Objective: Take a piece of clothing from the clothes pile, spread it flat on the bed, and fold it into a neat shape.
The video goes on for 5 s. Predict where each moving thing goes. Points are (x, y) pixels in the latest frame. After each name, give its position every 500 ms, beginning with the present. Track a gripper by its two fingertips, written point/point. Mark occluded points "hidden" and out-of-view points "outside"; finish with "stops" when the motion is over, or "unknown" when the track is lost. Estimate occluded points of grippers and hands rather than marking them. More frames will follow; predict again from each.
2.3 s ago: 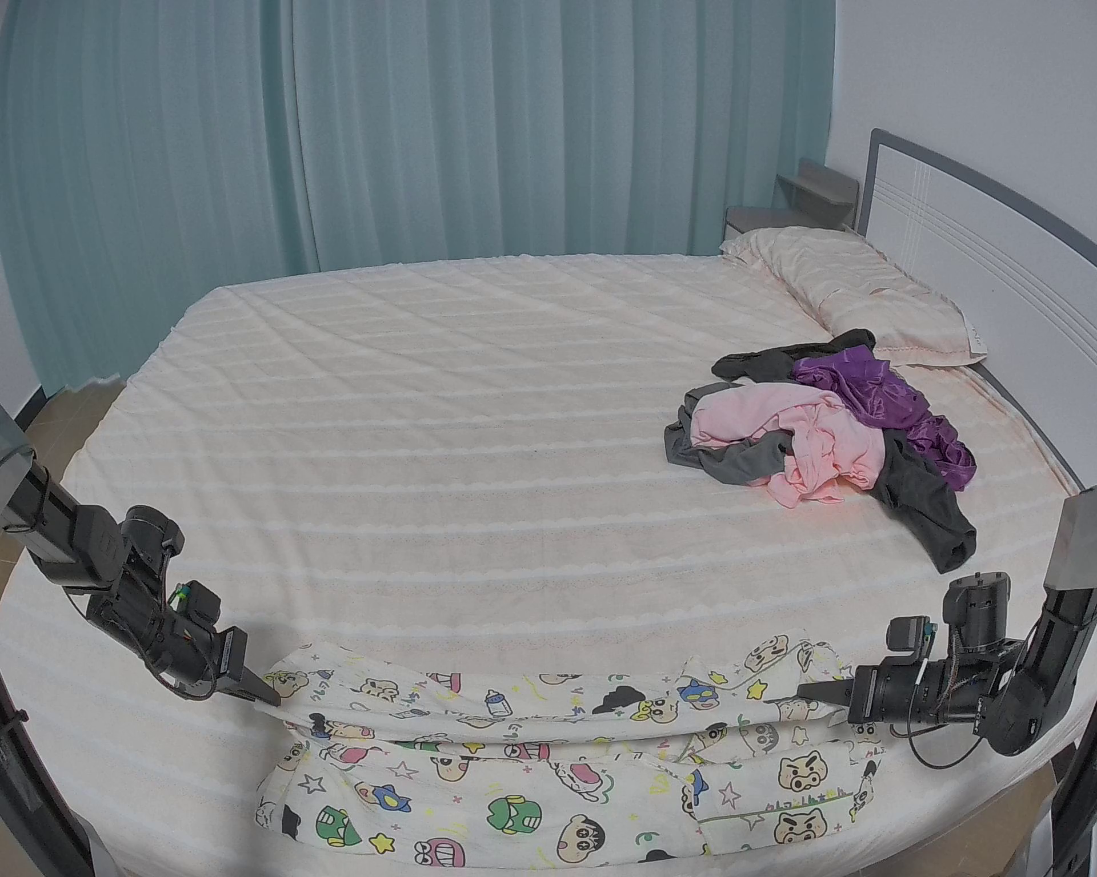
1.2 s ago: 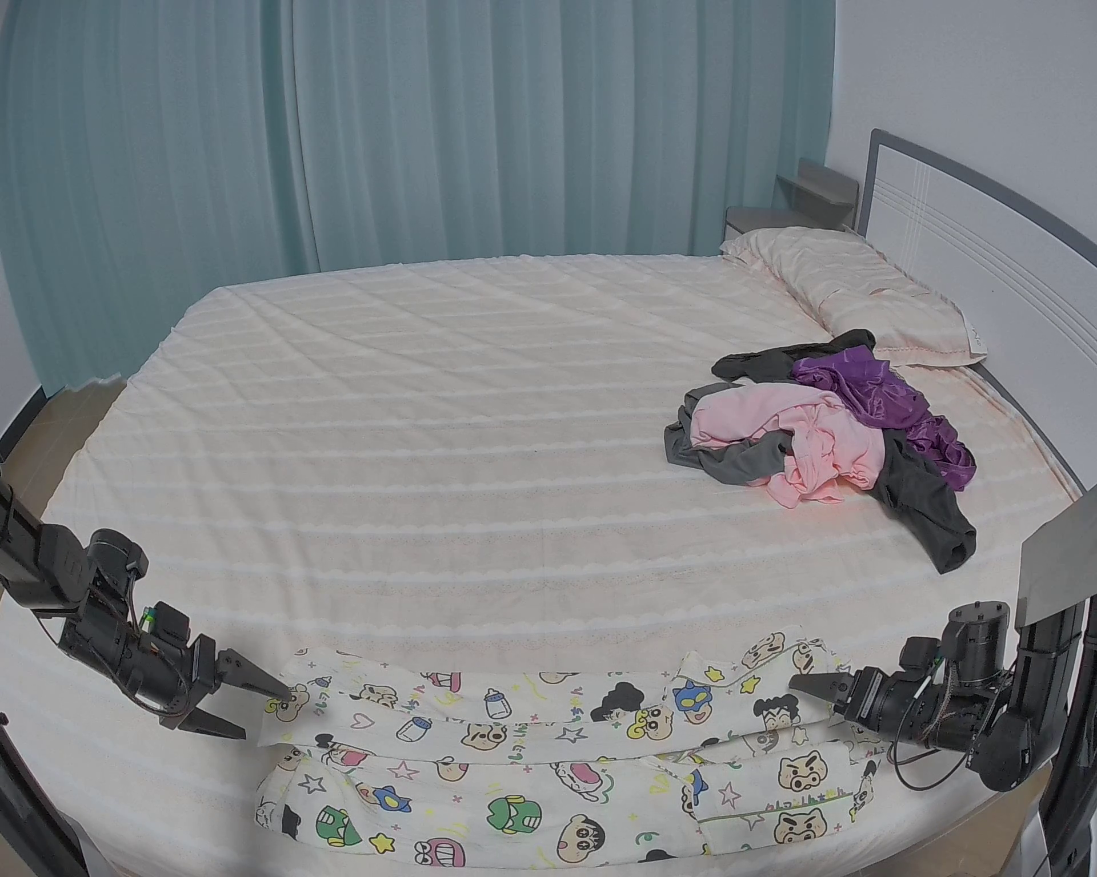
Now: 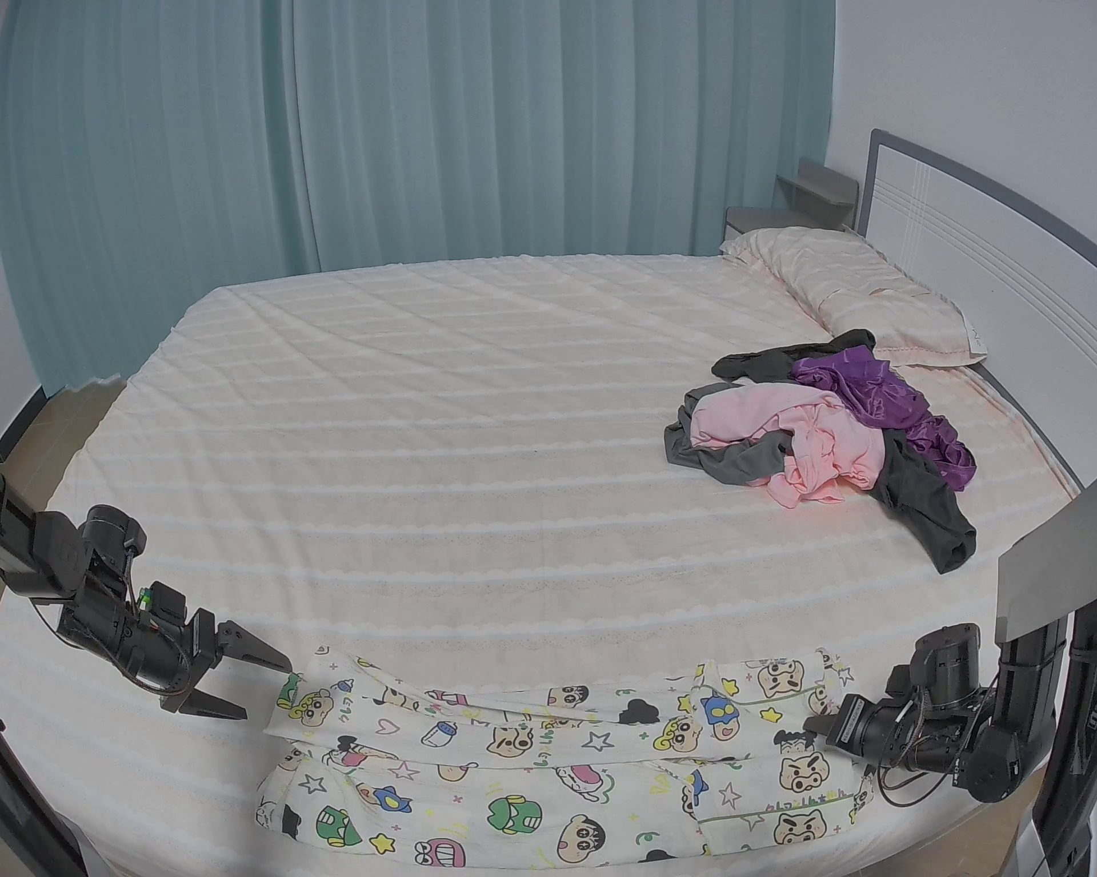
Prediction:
robot's left gripper: (244, 714)/(288, 668) (244, 713)/(288, 668) (246, 714)/(290, 669) (251, 716)/(297, 669) (251, 714)/(296, 667) (234, 662)/(293, 622) (278, 672)/(341, 649) (302, 670)/(360, 646) (304, 679)/(362, 655) (331, 676)/(338, 672) (314, 661)/(317, 660)
robot's right gripper: (810, 721)/(821, 727) (811, 649)/(861, 675) (719, 646)/(775, 668) (723, 651)/(779, 675) (769, 665)/(821, 692) (798, 619)/(849, 648) (788, 619)/(839, 646) (781, 624)/(833, 650) (780, 626)/(832, 653) (779, 623)/(830, 650) (782, 611)/(834, 637)

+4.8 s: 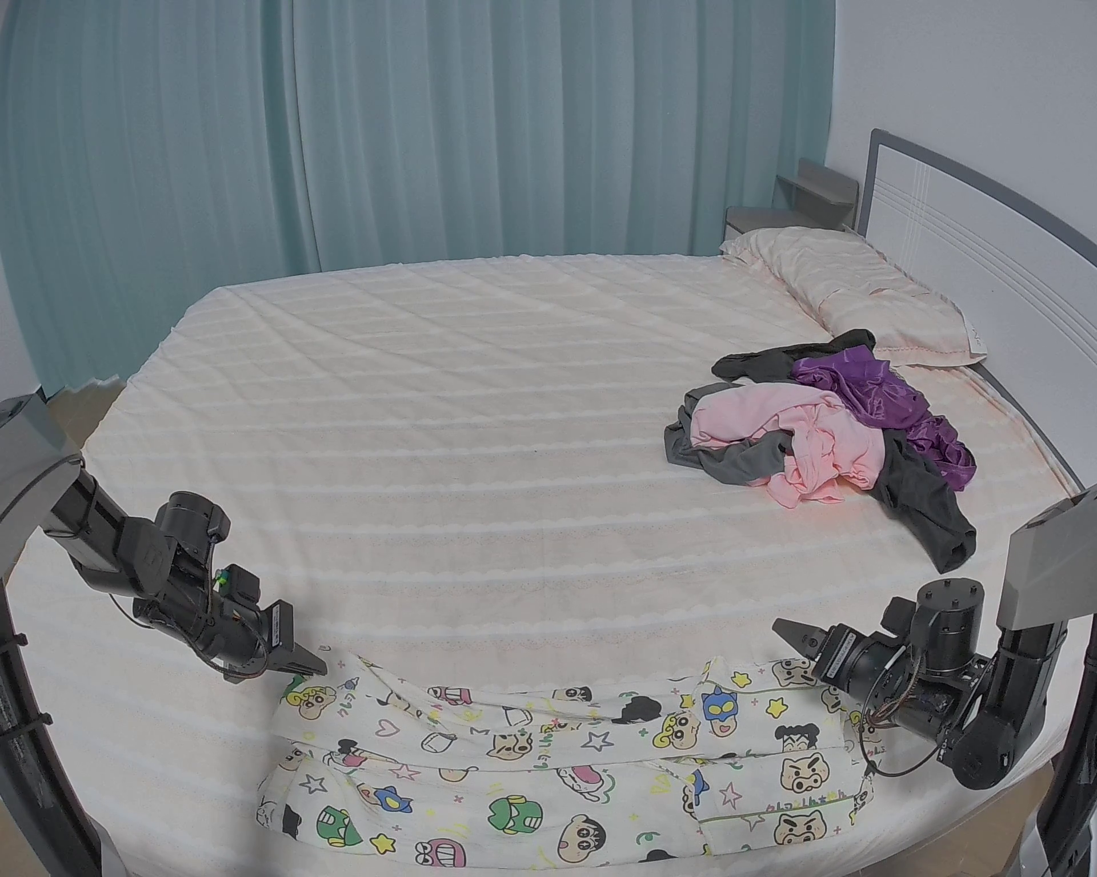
white cartoon-print pants: (571, 764) (562, 759) (540, 745) (542, 747) (562, 762) (564, 763) (567, 764) (567, 764) (564, 758) (557, 739) (564, 746)
robot's left gripper: (322, 671)/(325, 670) (303, 619)/(306, 617) (307, 555)/(310, 553) (311, 566)/(313, 564) (276, 638)/(278, 637) (264, 701)/(266, 701) (267, 709)/(269, 708) (265, 703)/(268, 703) (260, 669)/(263, 668) (270, 564)/(273, 561) (275, 610)/(278, 608)
robot's right gripper: (779, 623)/(831, 649) (779, 592)/(833, 617) (726, 621)/(787, 639) (718, 655)/(780, 671) (726, 656)/(788, 673) (750, 664)/(808, 689) (791, 698)/(846, 729) (784, 707)/(833, 733) (811, 697)/(814, 699) (816, 633)/(819, 636) (817, 668)/(820, 671)

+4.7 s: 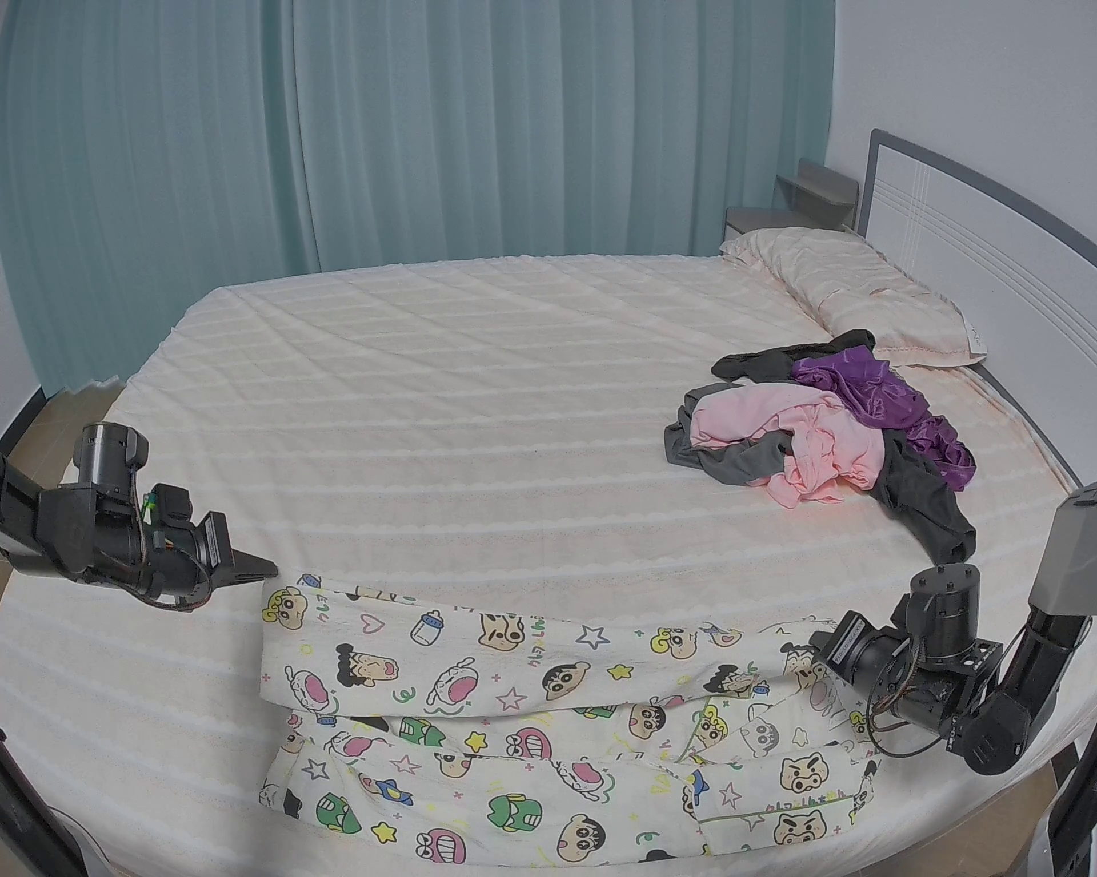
white cartoon-print pants: (554, 730) (571, 757) (571, 764) stops
robot's left gripper: (271, 573)/(274, 571) (276, 639)/(279, 637) (258, 704)/(261, 703) (262, 731)/(271, 729) (226, 743)/(273, 727) (221, 736)/(259, 699) (219, 735)/(256, 698) (224, 718)/(272, 687) (263, 737)/(323, 727) (290, 744)/(353, 741) (323, 756)/(328, 756)
robot's right gripper: (816, 637)/(819, 639) (819, 687)/(822, 689) (813, 714)/(816, 716) (814, 734)/(818, 736) (807, 704)/(865, 735) (786, 664)/(843, 699) (762, 694)/(816, 731) (799, 669)/(846, 710) (816, 651)/(859, 693) stops

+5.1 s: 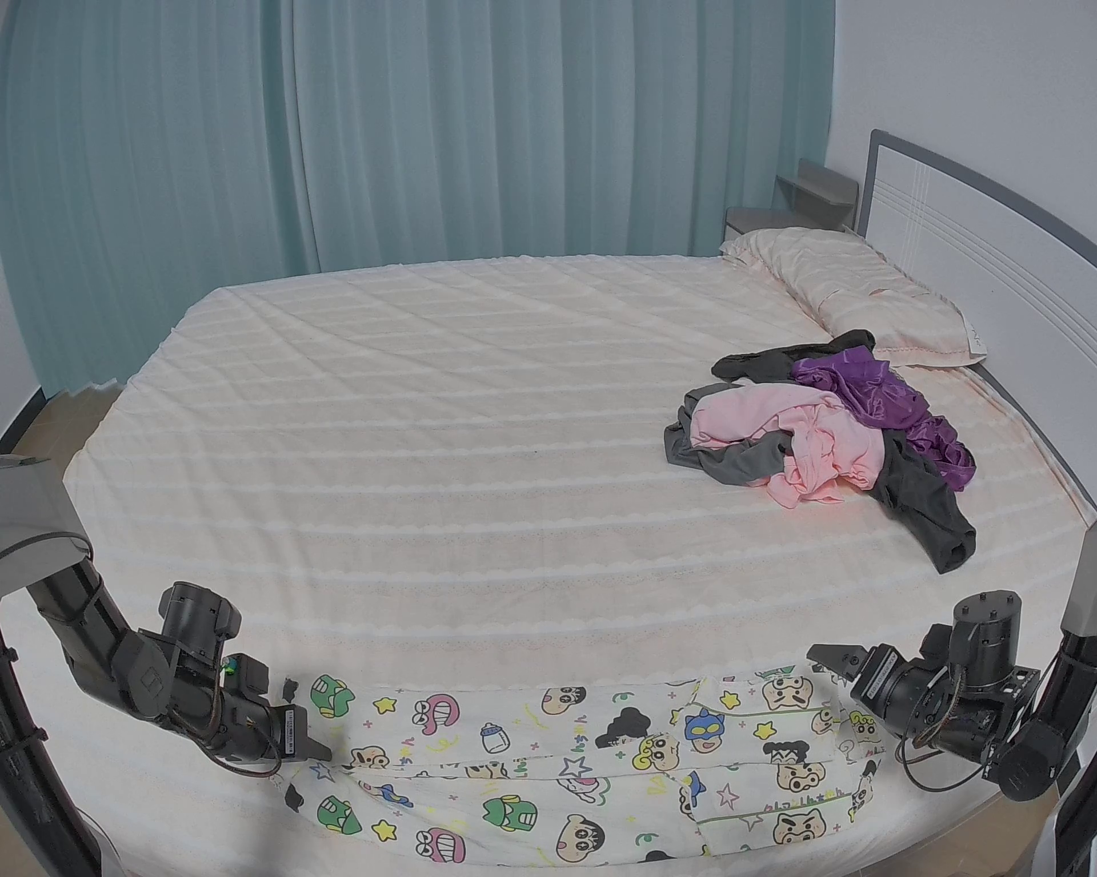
white cartoon-print pants: (573, 767) (555, 761) (477, 747) (455, 740) (500, 747) (550, 752) (578, 754) (581, 759) (581, 759) (580, 749) (579, 736)
robot's left gripper: (323, 755)/(328, 754) (281, 717)/(286, 716) (189, 659)/(194, 657) (181, 642)/(186, 640) (317, 671)/(325, 670) (550, 707)/(560, 706) (630, 694)/(654, 689) (605, 710)/(717, 674) (450, 743)/(546, 701) (367, 778)/(432, 721) (360, 782)/(423, 724)
robot's right gripper: (814, 650)/(858, 692) (821, 645)/(864, 688) (831, 637)/(872, 681) (833, 635)/(875, 679) (833, 635)/(875, 679) (833, 636)/(875, 679) (831, 637)/(874, 680) (830, 638)/(873, 681) (820, 643)/(864, 685) (727, 712)/(784, 725) (666, 766)/(729, 752)

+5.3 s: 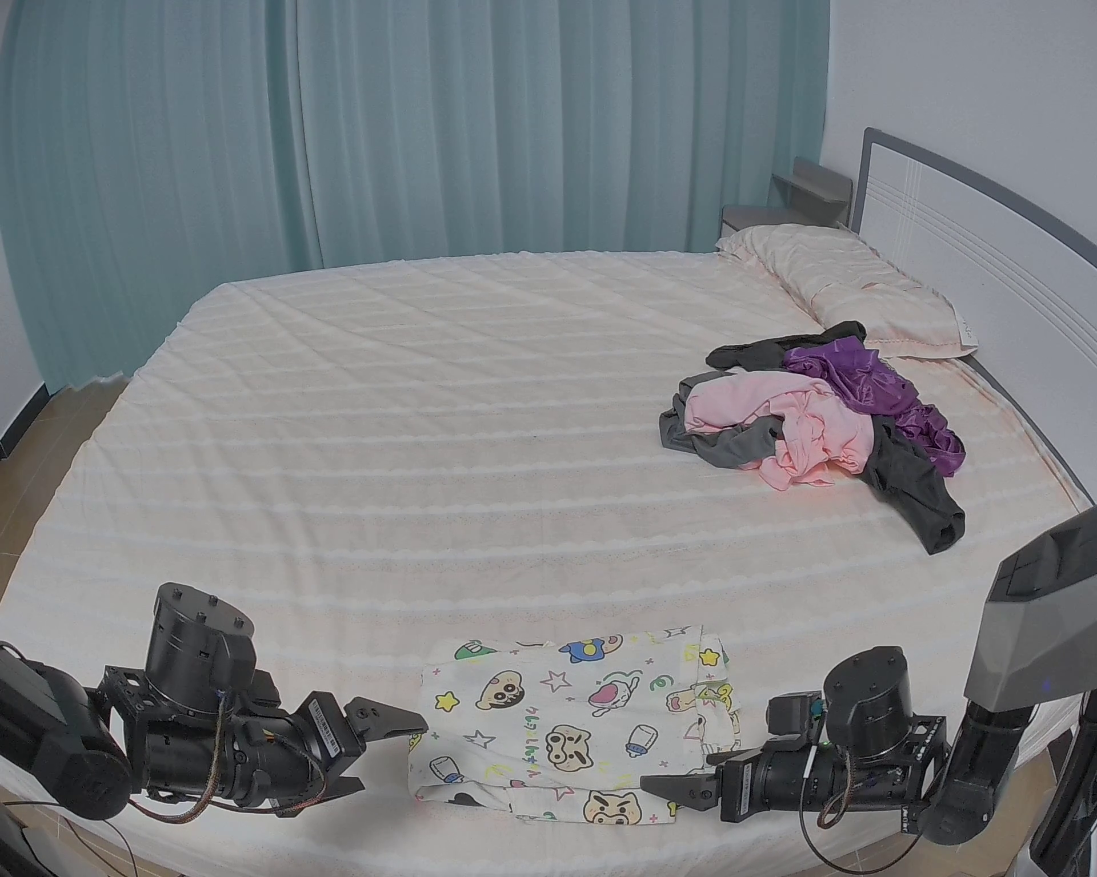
robot's left gripper: (360, 783)/(423, 726) (361, 783)/(424, 727) (360, 784)/(424, 728) (360, 784)/(424, 728) (360, 785)/(424, 728) (361, 786)/(425, 729) (362, 786)/(426, 729) (362, 787)/(426, 731) (365, 787)/(429, 731) (368, 773)/(431, 716) (395, 718)/(463, 680)
robot's right gripper: (645, 777)/(711, 757) (668, 776)/(682, 771) (707, 786)/(710, 784) (718, 796)/(726, 792) (690, 718)/(753, 700) (659, 649)/(723, 648) (668, 632)/(708, 637) (696, 621)/(700, 622) (704, 618)/(707, 619) (699, 606)/(746, 626) (706, 671)/(760, 688)

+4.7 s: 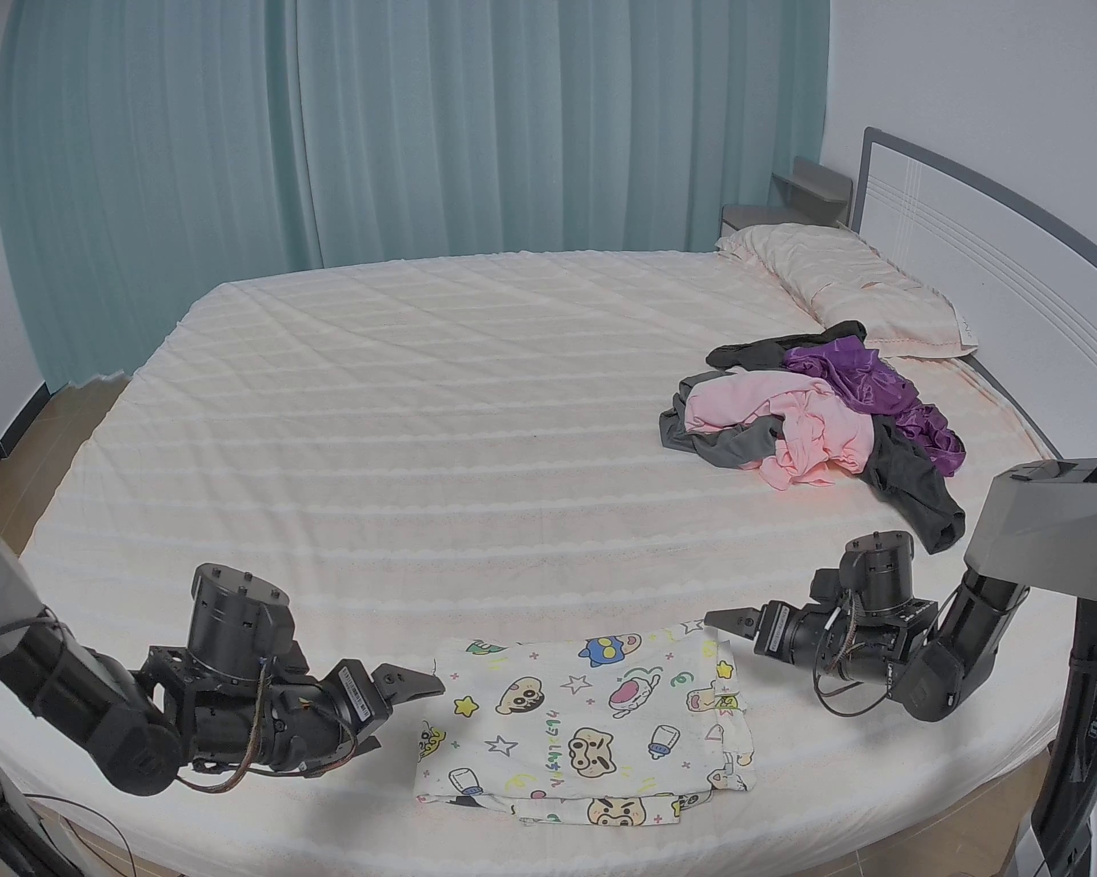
robot's left gripper: (376, 741)/(440, 687) (415, 711)/(483, 676) (444, 721)/(514, 689) (465, 720)/(502, 703) (473, 706)/(481, 701) (485, 702)/(493, 697) (492, 697)/(499, 692) (494, 695)/(501, 689) (493, 696)/(501, 690) (447, 736)/(514, 691) (387, 687)/(451, 638)
robot's right gripper: (709, 617)/(763, 639) (689, 694)/(745, 706) (663, 717)/(721, 724) (652, 723)/(685, 725) (669, 711)/(674, 713) (689, 699)/(694, 701) (703, 688)/(707, 691) (708, 680)/(713, 682) (713, 677)/(717, 679) (693, 678)/(748, 699) (714, 725)/(775, 721)

